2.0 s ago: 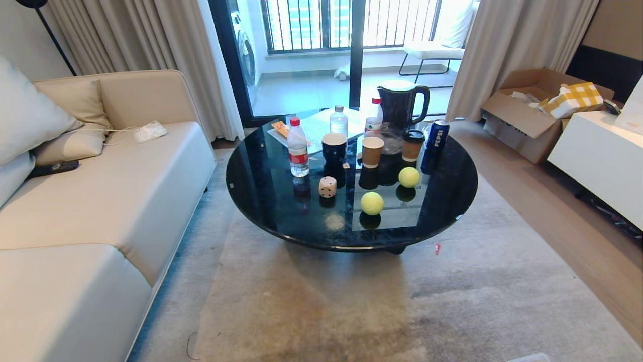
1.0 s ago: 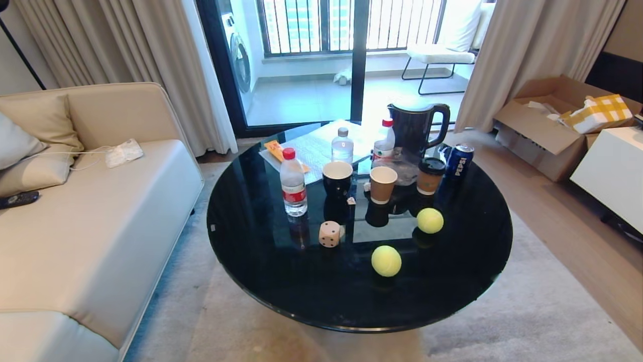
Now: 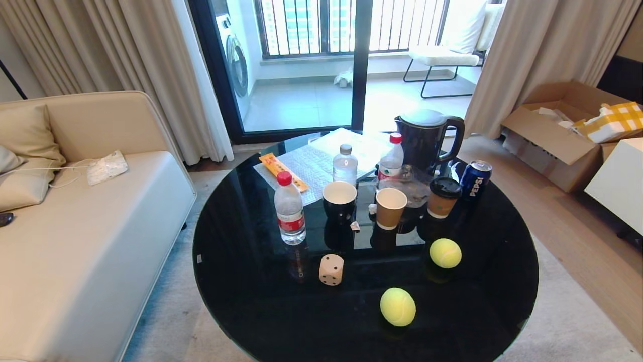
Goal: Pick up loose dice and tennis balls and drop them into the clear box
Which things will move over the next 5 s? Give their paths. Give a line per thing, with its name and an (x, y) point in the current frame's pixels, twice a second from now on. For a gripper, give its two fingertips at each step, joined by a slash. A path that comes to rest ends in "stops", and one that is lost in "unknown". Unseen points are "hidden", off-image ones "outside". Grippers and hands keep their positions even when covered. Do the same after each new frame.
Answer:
yellow tennis ball: (445, 253) (446, 253) (447, 252) (449, 251) (457, 246) (464, 242) stops
robot's right gripper: outside outside outside outside outside outside outside (574, 248)/(575, 249) (506, 222)/(508, 222) (479, 223)/(506, 228) (456, 238)/(491, 243)

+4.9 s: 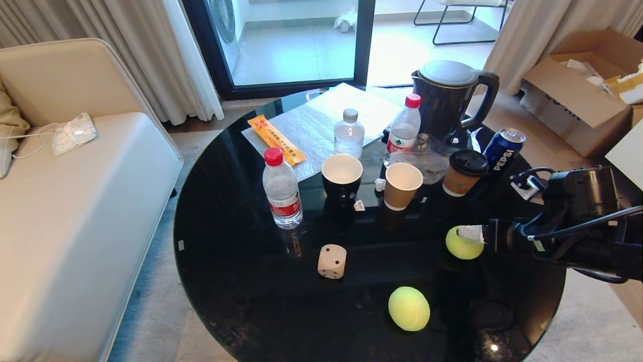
yellow tennis ball: (464, 242) (464, 242) (474, 244) (500, 247) (525, 251) (609, 322) hidden hidden hidden hidden hidden
robot's right gripper: (458, 236)/(493, 241) (445, 241)/(482, 246) (442, 243)/(477, 247) (450, 245)/(472, 247) (491, 245)/(518, 246) (577, 316)/(610, 311) outside outside stops

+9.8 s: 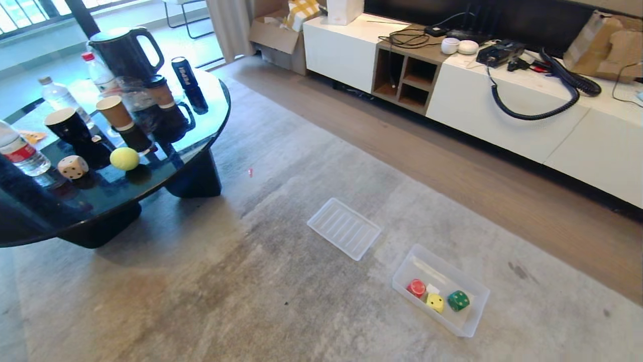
robot's right gripper: outside outside outside outside outside outside outside outside outside outside (561, 231)/(592, 241)

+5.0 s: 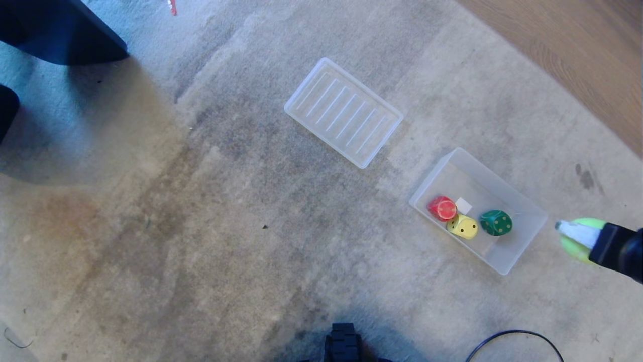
yellow tennis ball: (588, 241) (521, 207) (489, 211) (451, 186) (445, 181) (445, 181) (445, 181) (445, 181) (445, 181) (445, 181) (441, 186)
robot's right gripper: (561, 231)/(592, 241) (500, 201)/(523, 210) (484, 206)/(510, 217) (488, 220)/(524, 232) (557, 226)/(560, 227) (637, 277)/(638, 277) outside outside stops

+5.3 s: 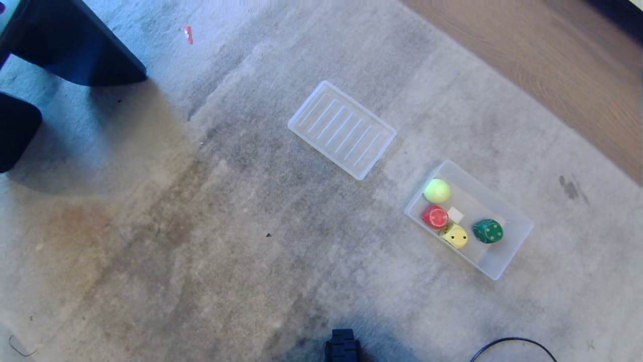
yellow tennis ball: (437, 191) (428, 203) (422, 216) (417, 229) (413, 241) (411, 255) (408, 269) (407, 284) (406, 298) (406, 308) (439, 325)

